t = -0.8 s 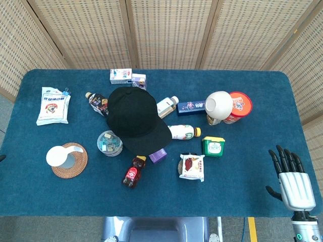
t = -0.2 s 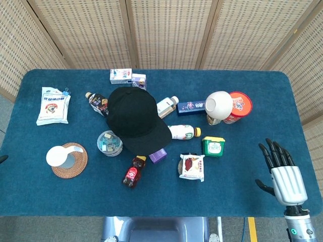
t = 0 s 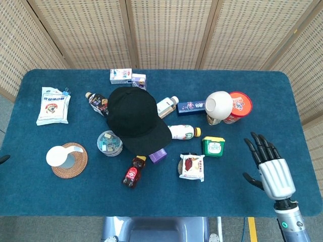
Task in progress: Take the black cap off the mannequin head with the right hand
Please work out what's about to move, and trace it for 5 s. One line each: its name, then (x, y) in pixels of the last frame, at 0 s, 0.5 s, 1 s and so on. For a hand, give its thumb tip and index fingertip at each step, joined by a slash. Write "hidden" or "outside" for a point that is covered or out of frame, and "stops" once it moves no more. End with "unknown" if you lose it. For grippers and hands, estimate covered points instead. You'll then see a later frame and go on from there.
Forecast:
black cap: (137, 120) (137, 120) (137, 120) (137, 120) (137, 120) (138, 120) (139, 115) (144, 98) (167, 75) (198, 76) (198, 95)
right robot hand: (244, 173)/(246, 139) (198, 167)/(189, 136) (175, 163)/(160, 138) (160, 157)/(145, 139) (152, 153)/(141, 141) (148, 151)/(139, 141) (146, 145)/(138, 136) (148, 125)/(140, 116) (167, 98)/(160, 88) (192, 98)/(186, 88) (193, 121)/(186, 112)
left robot hand: (10, 156)/(0, 123) (9, 153)/(0, 121) (10, 152)/(0, 120) (6, 151)/(0, 119) outside outside outside outside outside outside (3, 152)/(0, 120)

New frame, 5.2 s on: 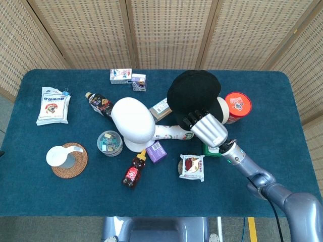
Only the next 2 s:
black cap: (195, 100) (169, 99) (181, 112) (187, 123) (187, 123)
white bowl: (216, 110) (176, 116) hidden (174, 114) (174, 114)
right robot hand: (192, 129)/(184, 119) (186, 138)/(173, 118) (207, 130)/(196, 108) (252, 138)/(244, 107) (278, 157)/(278, 123)
left robot hand: (4, 152)/(0, 120) (5, 153)/(0, 121) (5, 154)/(0, 122) (5, 159)/(0, 127) (6, 167)/(0, 134)

